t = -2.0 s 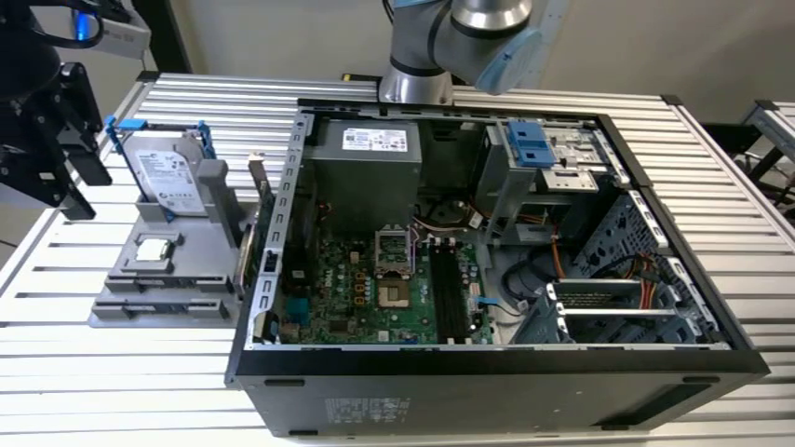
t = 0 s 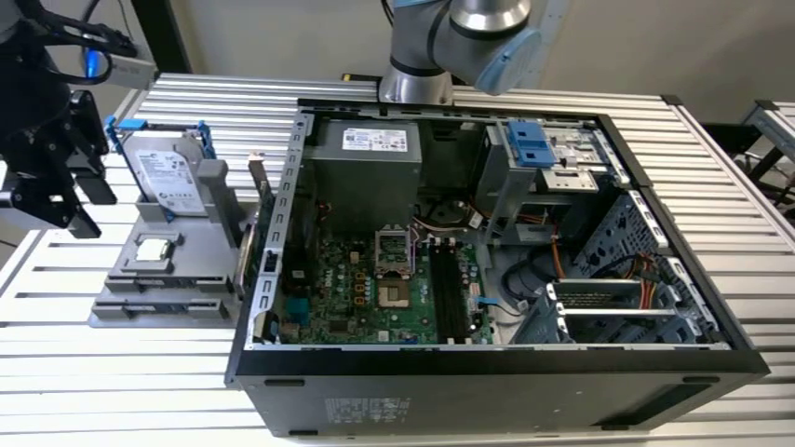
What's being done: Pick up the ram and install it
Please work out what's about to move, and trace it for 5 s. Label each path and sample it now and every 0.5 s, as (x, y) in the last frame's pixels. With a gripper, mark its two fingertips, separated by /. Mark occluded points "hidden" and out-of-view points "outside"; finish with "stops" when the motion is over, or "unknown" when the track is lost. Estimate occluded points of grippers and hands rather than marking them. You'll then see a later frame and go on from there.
gripper: (106, 176)/(72, 245) (109, 181)/(76, 250) (112, 187)/(80, 255) (115, 192)/(84, 260) (118, 197)/(88, 265) (120, 202)/(90, 269) (122, 206)/(92, 274) (124, 212)/(94, 280) (125, 218)/(96, 286) (127, 223)/(98, 290) (129, 227)/(101, 294)

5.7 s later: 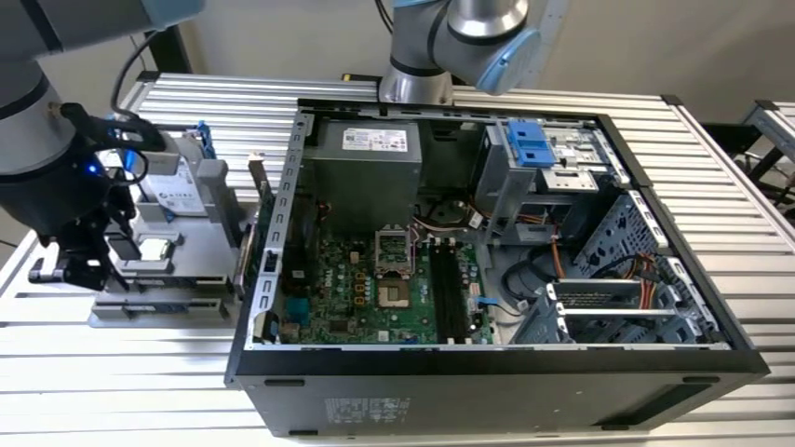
gripper: (131, 234)/(104, 302) (133, 239)/(106, 307) (135, 244)/(109, 312) (137, 250)/(112, 318) (139, 256)/(114, 324) (142, 261)/(118, 329) (144, 265)/(120, 332) stops

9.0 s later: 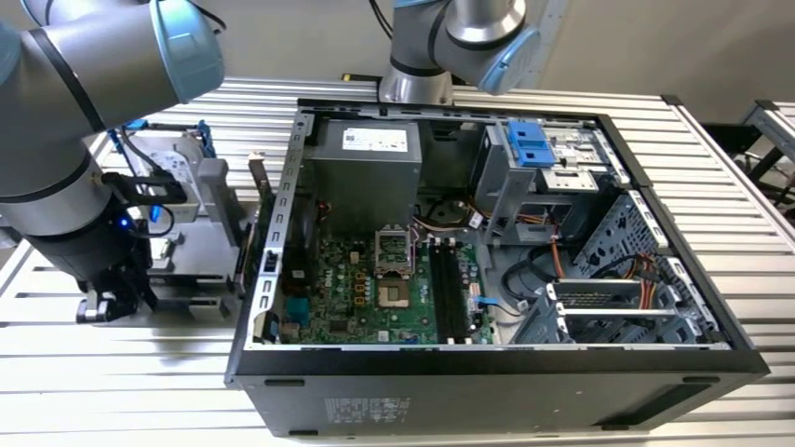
RAM stick: (160, 308) (160, 307) (160, 306) (158, 303) (156, 300) (154, 297) (151, 294) (148, 290) (145, 287) (142, 284) (140, 280)
gripper: (144, 303)/(142, 308) (144, 306)/(144, 306) (144, 306)/(144, 306) (143, 305)/(143, 305) (141, 302)/(141, 302) (138, 299)/(138, 299) (137, 296)/(137, 296) (135, 294)/(135, 294) (132, 290)/(132, 290) (129, 287)/(129, 287) (126, 283)/(126, 283)

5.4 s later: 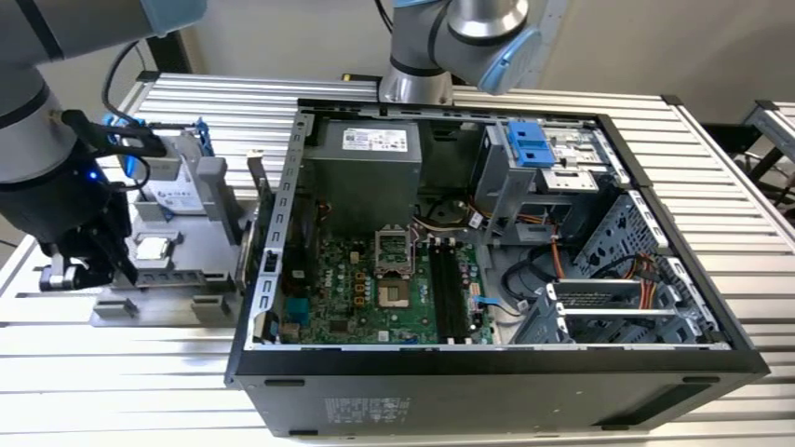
RAM stick: (138, 277) (136, 273) (134, 268) (132, 264) (130, 260) (127, 256) (124, 251) (119, 245) (111, 236) (104, 228) (97, 220)
gripper: (124, 279)/(124, 279) (121, 275)/(121, 275) (118, 271)/(118, 271) (115, 267)/(115, 267) (112, 263)/(112, 263) (108, 258)/(108, 258) (105, 253)/(105, 253) (100, 247)/(100, 247) (95, 239)/(95, 239) (89, 231)/(89, 231) (81, 221)/(81, 221)

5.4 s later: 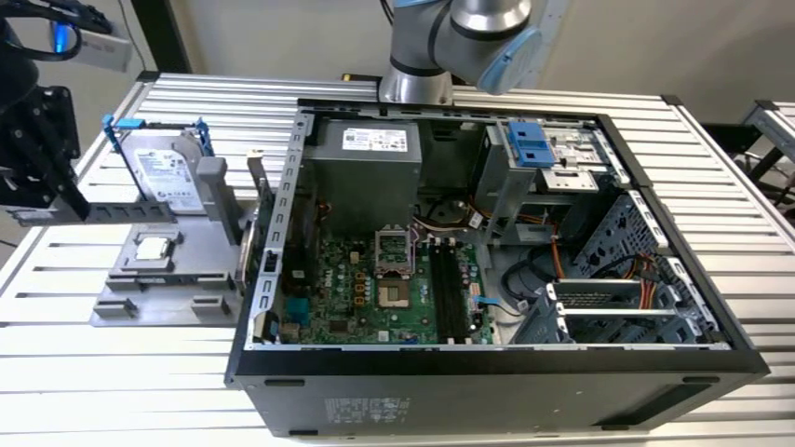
RAM stick: (91, 214) (87, 207) (85, 201) (93, 201) (101, 201) (109, 201) (113, 199) (116, 196) (124, 195) (137, 195) (151, 195)
gripper: (76, 214)/(76, 214) (70, 206)/(70, 206) (66, 200)/(66, 200) (66, 200)/(66, 200) (76, 200)/(76, 200) (95, 200)/(95, 200) (106, 198)/(106, 198) (104, 194)/(104, 194) (104, 194)/(104, 194) (114, 194)/(114, 194) (130, 195)/(130, 195)

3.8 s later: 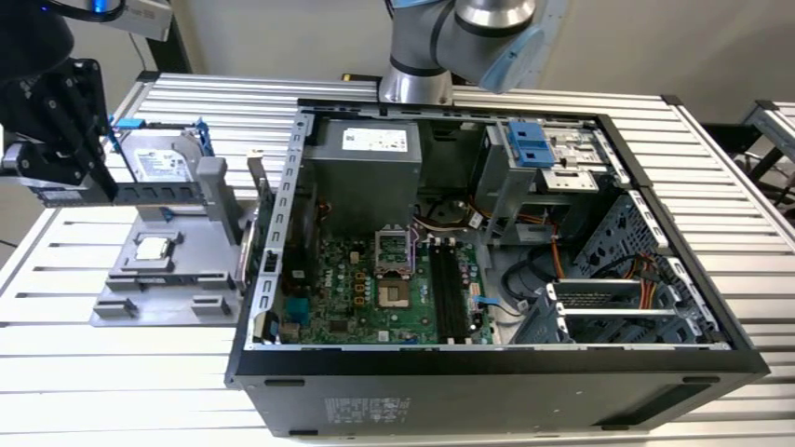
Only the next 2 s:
RAM stick: (118, 195) (132, 195) (146, 195) (160, 195) (174, 195)
gripper: (104, 194)/(104, 194) (109, 194)/(109, 194) (124, 195)/(124, 195) (141, 195)/(141, 195) (160, 195)/(160, 195)

